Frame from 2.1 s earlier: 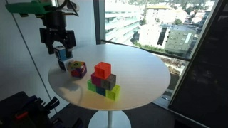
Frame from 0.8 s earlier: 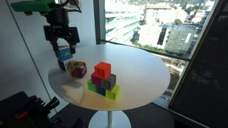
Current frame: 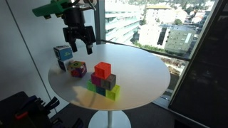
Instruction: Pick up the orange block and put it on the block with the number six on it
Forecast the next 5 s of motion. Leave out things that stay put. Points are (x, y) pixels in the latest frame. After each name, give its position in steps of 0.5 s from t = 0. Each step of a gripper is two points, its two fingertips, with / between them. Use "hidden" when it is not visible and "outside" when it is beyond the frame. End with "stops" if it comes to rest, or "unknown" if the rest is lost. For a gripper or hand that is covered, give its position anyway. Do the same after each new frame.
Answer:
gripper: (90, 54)/(76, 52) (95, 59)/(82, 56) (100, 62)/(88, 58) (105, 65)/(92, 60) (107, 68)/(95, 62) (107, 68)/(94, 62) (107, 69)/(94, 63) (109, 70)/(96, 64) (112, 69)/(98, 64) (110, 71)/(99, 67) (108, 72)/(101, 68)

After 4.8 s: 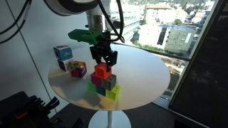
orange block: (103, 71) (103, 67) (100, 58) (96, 55) (93, 54) (92, 54) (88, 53) (82, 53) (78, 54) (76, 56) (76, 57)
gripper: (108, 72)/(100, 69) (108, 68)/(101, 65) (105, 59)/(98, 57) (99, 55)/(92, 53) (98, 55)/(91, 53) (97, 56)/(91, 54) (93, 54)/(86, 52) (86, 53)/(79, 52) (82, 56)/(75, 54) (81, 57)/(74, 56) (80, 58)/(74, 56)

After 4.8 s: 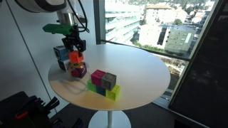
orange block: (76, 57) (76, 58) (76, 60) (76, 61) stops
gripper: (80, 57)/(74, 56) (80, 59)/(73, 57) (80, 60)/(74, 59) (80, 62)/(74, 60) (83, 61)/(72, 58) (84, 58)/(73, 55) (86, 55)/(76, 51) (90, 50)/(80, 47) (88, 45)/(77, 42) (88, 38)/(76, 37) (89, 32)/(78, 31)

